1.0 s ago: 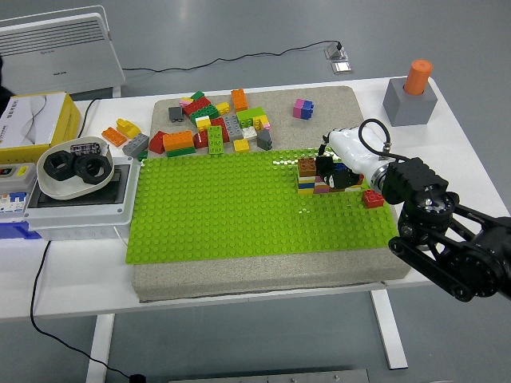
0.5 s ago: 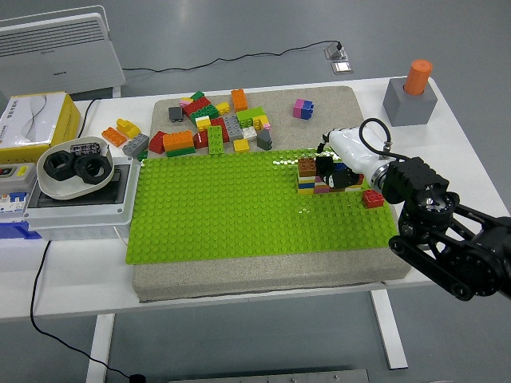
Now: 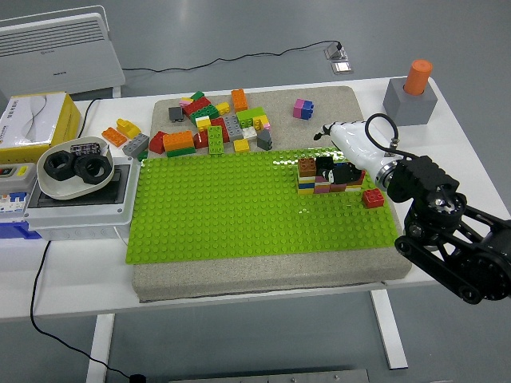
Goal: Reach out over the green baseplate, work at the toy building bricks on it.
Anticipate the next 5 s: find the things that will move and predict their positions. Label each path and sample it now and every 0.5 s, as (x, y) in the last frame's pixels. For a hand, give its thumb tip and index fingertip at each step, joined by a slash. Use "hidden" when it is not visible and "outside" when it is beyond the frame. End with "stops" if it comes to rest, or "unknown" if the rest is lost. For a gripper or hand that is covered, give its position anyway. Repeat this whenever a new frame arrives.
white and black five-fingered robot hand: (319, 171)/(315, 138) (305, 171)/(320, 141) (306, 182)/(322, 157) (308, 188)/(324, 160) (307, 186)/(323, 160) (308, 189)/(323, 161) (309, 190)/(325, 162) (308, 191)/(324, 162) (307, 185)/(323, 159) (317, 170)/(333, 145) (347, 168)/(363, 146)

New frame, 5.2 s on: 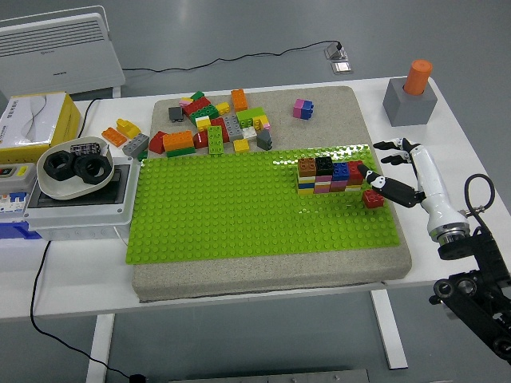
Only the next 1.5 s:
white and black five-fingered robot hand: (359, 167)/(374, 146) (370, 158)/(383, 140) (362, 160)/(375, 142) (359, 159)/(371, 140)

